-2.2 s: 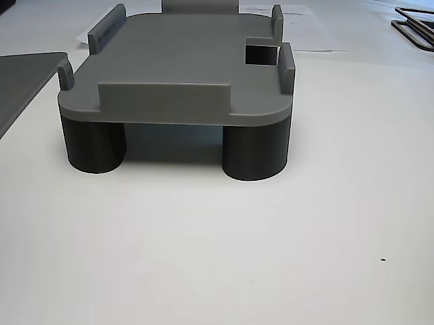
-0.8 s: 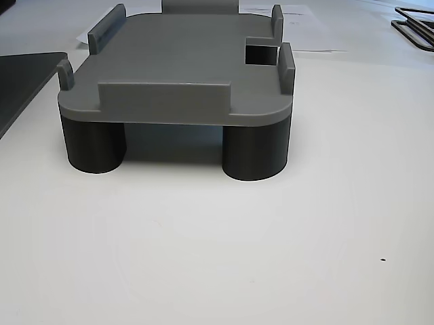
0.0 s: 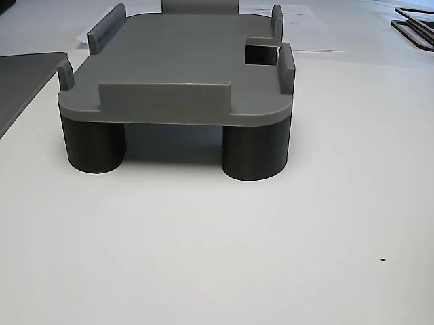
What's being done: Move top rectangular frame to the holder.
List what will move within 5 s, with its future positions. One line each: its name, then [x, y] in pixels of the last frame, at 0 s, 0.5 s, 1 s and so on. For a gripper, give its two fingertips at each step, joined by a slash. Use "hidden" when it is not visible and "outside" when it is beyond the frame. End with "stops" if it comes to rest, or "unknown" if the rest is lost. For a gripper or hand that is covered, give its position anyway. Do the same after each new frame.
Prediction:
black rectangular frame with tan adhesive backing: hidden hidden hidden hidden hidden hidden [2, 63] [4, 79] [5, 92] stops
black robot gripper: outside outside outside outside outside outside outside outside [6, 78]/[16, 68] [2, 70]/[17, 62] outside

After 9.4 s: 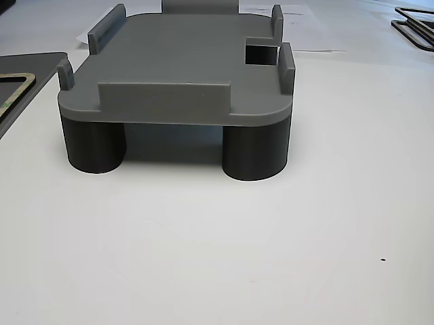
black rectangular frame with tan adhesive backing: [5, 95] [6, 87] [6, 79] [7, 74] hidden hidden hidden hidden hidden hidden hidden

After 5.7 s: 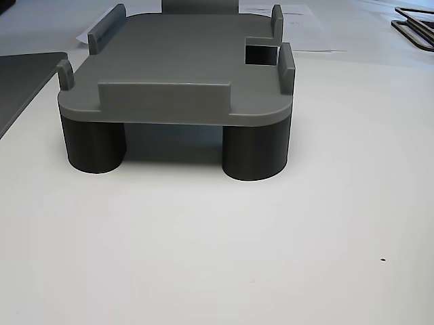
black rectangular frame with tan adhesive backing: hidden hidden hidden hidden hidden [186, 5] [190, 12] [186, 22] [186, 26] [185, 30] [184, 36]
black robot gripper: outside outside outside outside outside [89, 33]/[101, 28] [89, 42]/[102, 37] [85, 50]/[99, 45] [85, 53]/[99, 47] [84, 55]/[98, 49] [84, 57]/[98, 51]

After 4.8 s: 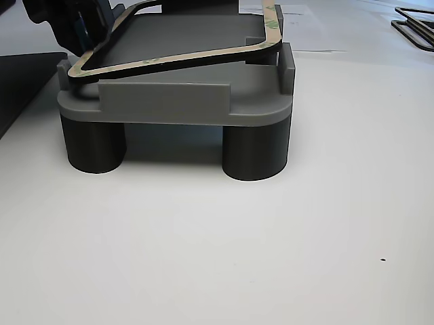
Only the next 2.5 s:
black rectangular frame with tan adhesive backing: [184, 32] [184, 40] [184, 48] stops

